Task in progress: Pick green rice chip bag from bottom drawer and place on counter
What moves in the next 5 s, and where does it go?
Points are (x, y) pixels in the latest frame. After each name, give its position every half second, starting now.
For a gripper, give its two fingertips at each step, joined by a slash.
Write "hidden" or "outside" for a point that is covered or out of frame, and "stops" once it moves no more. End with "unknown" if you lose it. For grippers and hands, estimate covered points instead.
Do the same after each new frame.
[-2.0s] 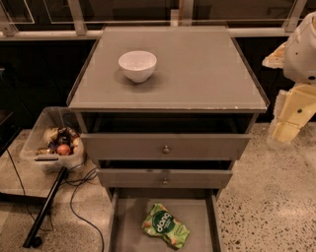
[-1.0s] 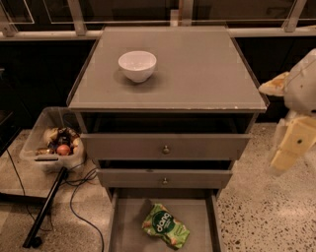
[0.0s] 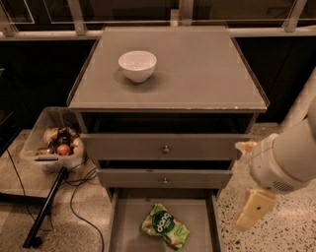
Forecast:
robot gripper: (236, 145)/(238, 228) (237, 148)/(227, 222) (236, 142)/(224, 216) (230, 151)/(217, 223) (227, 167)/(210, 237) (222, 180)/(203, 247) (204, 186)/(187, 247) (198, 186)/(180, 246) (192, 187)/(175, 245) (190, 194)/(174, 249) (186, 200)/(172, 250)

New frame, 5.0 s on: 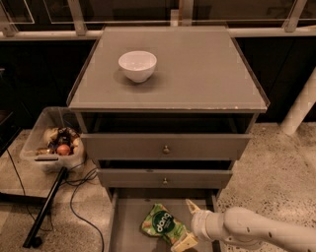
robot gripper: (186, 200)/(172, 250) (185, 201)/(170, 250) (185, 204)/(169, 250) (183, 206)/(168, 250) (181, 210)/(168, 250) (179, 214)/(169, 250) (179, 215)/(166, 250) (177, 213)/(163, 250) (177, 214)/(162, 250) (177, 215)/(163, 250) (174, 217)/(161, 248)

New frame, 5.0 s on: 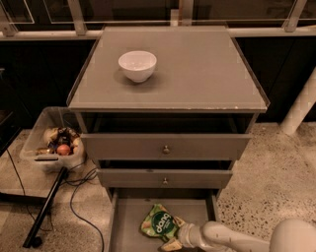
green rice chip bag: (164, 226) (162, 230) (162, 230) (162, 230) (165, 228) (171, 223) (180, 218) (189, 210) (196, 203) (201, 196) (206, 189)
robot gripper: (174, 217)/(161, 248) (170, 222)/(163, 242) (169, 224)/(163, 240) (169, 224)/(163, 239) (172, 221)/(167, 235) (178, 217)/(173, 230) (188, 213)/(183, 225) (196, 204)/(192, 218) (203, 196)/(199, 211) (209, 189)/(205, 204) (216, 182)/(211, 197)

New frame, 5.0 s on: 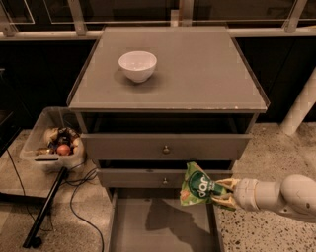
green rice chip bag: (206, 189) (219, 178) (231, 165) (237, 154) (236, 142) (235, 131) (225, 110) (211, 91) (205, 81) (203, 73) (201, 64)
robot gripper: (216, 182)/(211, 197) (229, 170)/(225, 188) (241, 156)/(238, 176) (248, 143)/(244, 165) (248, 131)/(244, 154) (248, 120)/(244, 143) (235, 97)/(233, 120) (220, 78)/(216, 98) (216, 69)/(209, 87) (214, 64)/(206, 80) (213, 54)/(204, 68)

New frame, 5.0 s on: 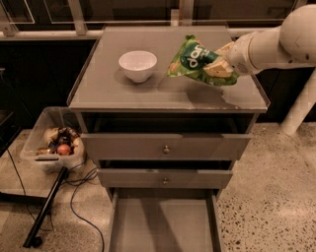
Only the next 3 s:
green rice chip bag: (201, 64) (201, 58) (201, 64) (201, 68) (201, 70) stops
robot gripper: (213, 54)/(204, 68) (212, 48)/(203, 63) (212, 54)/(203, 68) (212, 58)/(203, 72) (213, 59)/(202, 76) (213, 59)/(201, 81) (214, 59)/(199, 86)

